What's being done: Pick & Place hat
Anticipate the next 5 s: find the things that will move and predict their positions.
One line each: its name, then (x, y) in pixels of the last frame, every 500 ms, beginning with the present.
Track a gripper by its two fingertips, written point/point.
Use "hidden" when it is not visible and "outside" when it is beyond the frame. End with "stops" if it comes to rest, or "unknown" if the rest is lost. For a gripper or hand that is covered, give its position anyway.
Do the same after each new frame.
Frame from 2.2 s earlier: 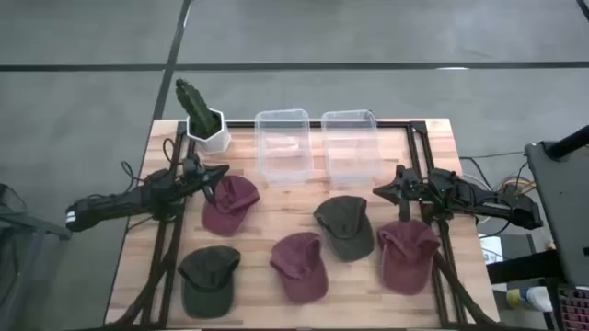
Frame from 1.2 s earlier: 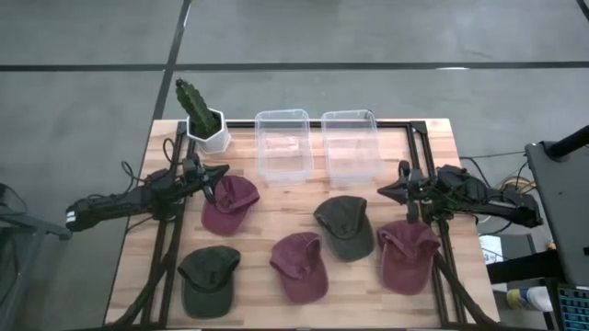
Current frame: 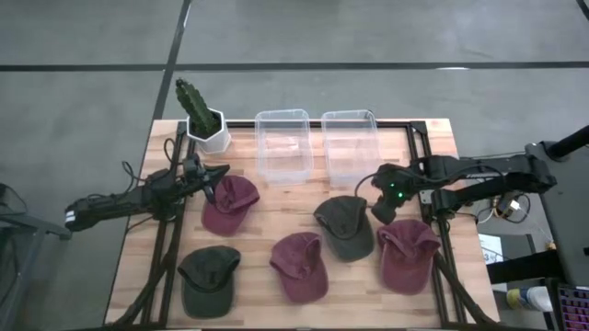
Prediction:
dark gray baseball cap: (345, 226) (345, 226) (345, 226) (345, 226) (345, 226) (345, 226) (347, 225) (349, 224) (346, 225) (372, 231) (397, 236)
robot's right gripper: (375, 211)/(375, 211) (373, 214)/(377, 210) (370, 219)/(378, 213) (362, 222)/(372, 214) (358, 222)/(369, 213) (352, 222)/(363, 215) (353, 219)/(363, 214) (361, 216)/(361, 216) (357, 214)/(357, 213) (366, 205)/(365, 205) (406, 201)/(406, 201)

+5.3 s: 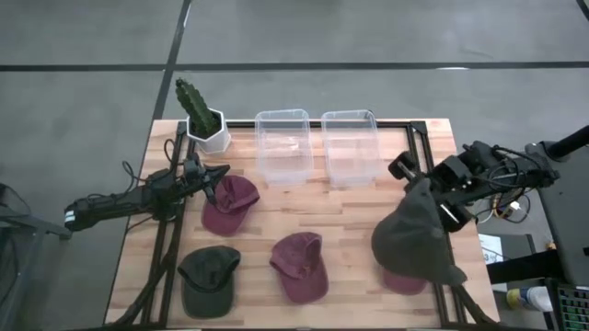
dark gray baseball cap: (412, 239) (366, 204) (319, 170) (290, 142) (295, 124) (302, 114) (304, 111) (303, 112) (301, 114) (300, 116) (298, 118)
robot's left gripper: (231, 169)/(231, 169) (230, 168)/(230, 168) (221, 158)/(221, 158) (224, 153)/(223, 155) (258, 150)/(258, 156) (274, 138)/(276, 145) (279, 137)/(280, 144) (278, 132)/(281, 139) (276, 127)/(279, 132) (275, 125)/(279, 130) (278, 129)/(281, 135)
robot's right gripper: (407, 206)/(406, 206) (343, 172)/(343, 171) (328, 151)/(328, 151) (304, 139)/(305, 139) (321, 120)/(322, 119) (327, 112)/(329, 112) (328, 111)/(329, 111) (327, 112)/(329, 111) (326, 113)/(327, 112) (321, 115)/(322, 114) (316, 114)/(317, 114)

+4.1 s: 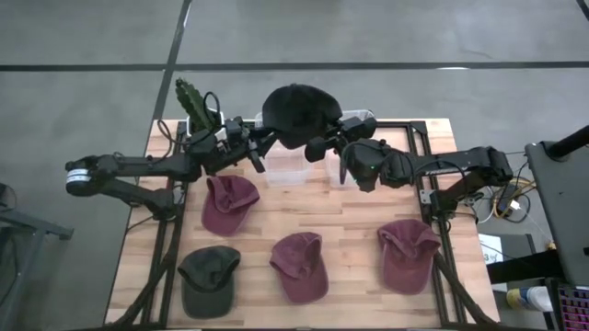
dark gray baseball cap: (301, 114) (299, 116) (297, 118) (296, 119) (294, 119) (293, 118) (292, 118) (292, 118) (288, 116) (285, 114) (280, 110)
robot's left gripper: (276, 126)/(279, 132) (275, 124)/(278, 130) (278, 130)/(281, 136) (280, 134)/(282, 140) (280, 134)/(282, 140) (279, 131)/(281, 137) (278, 130)/(281, 135) (278, 130)/(281, 137) (277, 127)/(281, 136) (271, 118)/(277, 126) (273, 121)/(273, 121)
robot's right gripper: (324, 113)/(326, 113) (318, 116)/(320, 115) (318, 112)/(319, 111) (319, 109)/(320, 108) (313, 109)/(315, 108) (314, 108)/(315, 107) (314, 108)/(315, 107) (313, 108)/(315, 107) (313, 108)/(314, 108) (310, 117)/(311, 116) (306, 120)/(308, 119)

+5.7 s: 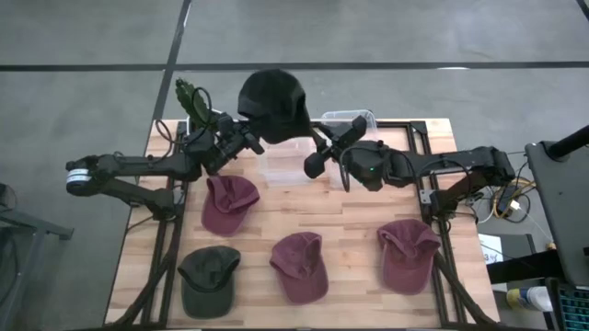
dark gray baseball cap: (274, 106) (275, 116) (285, 121) (285, 127) (284, 134) (286, 140) (285, 142) (285, 142) (285, 145) (283, 151) (283, 151)
robot's left gripper: (267, 114)/(267, 114) (266, 122)/(266, 122) (269, 126)/(269, 126) (276, 130)/(277, 130) (270, 136)/(270, 136) (273, 143)/(273, 143) (272, 143)/(274, 143) (272, 143)/(274, 143) (271, 145)/(278, 144) (272, 142)/(280, 142) (285, 144)/(293, 146)
robot's right gripper: (310, 128)/(316, 124) (321, 130)/(330, 122) (329, 126)/(337, 119) (325, 131)/(332, 126) (325, 131)/(331, 126) (324, 134)/(329, 129) stops

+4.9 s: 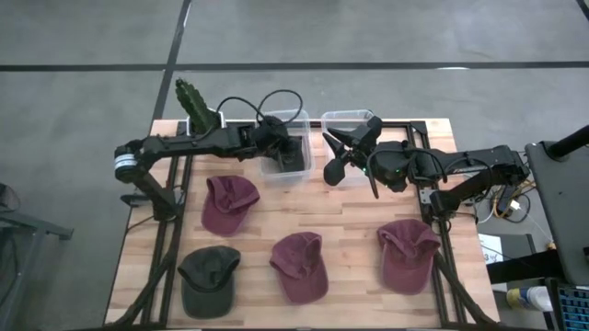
robot's left gripper: (285, 141)/(293, 142) (280, 149)/(288, 151) (273, 151)/(281, 153) (272, 152)/(281, 154) (274, 147)/(283, 149) (253, 160)/(262, 164) (222, 192)/(232, 195) (203, 237)/(213, 239) (183, 264)/(194, 265) (177, 280)/(188, 281) (174, 289)/(185, 290)
robot's right gripper: (324, 134)/(327, 130) (324, 134)/(327, 131) (324, 134)/(327, 131) (324, 134)/(327, 131) (324, 134)/(327, 131) (324, 135)/(327, 132) (322, 138)/(325, 135) (322, 139)/(325, 136) (320, 142)/(323, 139) stops

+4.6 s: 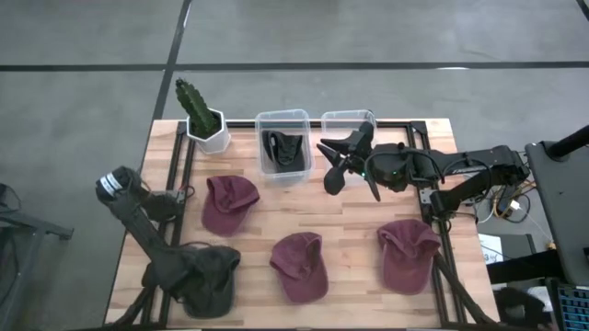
dark gray baseball cap: (208, 280) (208, 280) (209, 280) (210, 280) (215, 281) (223, 283) (225, 283) stops
robot's left gripper: (173, 284)/(184, 286) (177, 291)/(187, 292) (179, 290)/(190, 292) (182, 283)/(193, 285) (191, 287)/(201, 289) (197, 285)/(207, 288) (199, 285)/(209, 288) (201, 284)/(210, 287) (202, 285)/(211, 287) (211, 284)/(211, 284) (211, 284)/(211, 284)

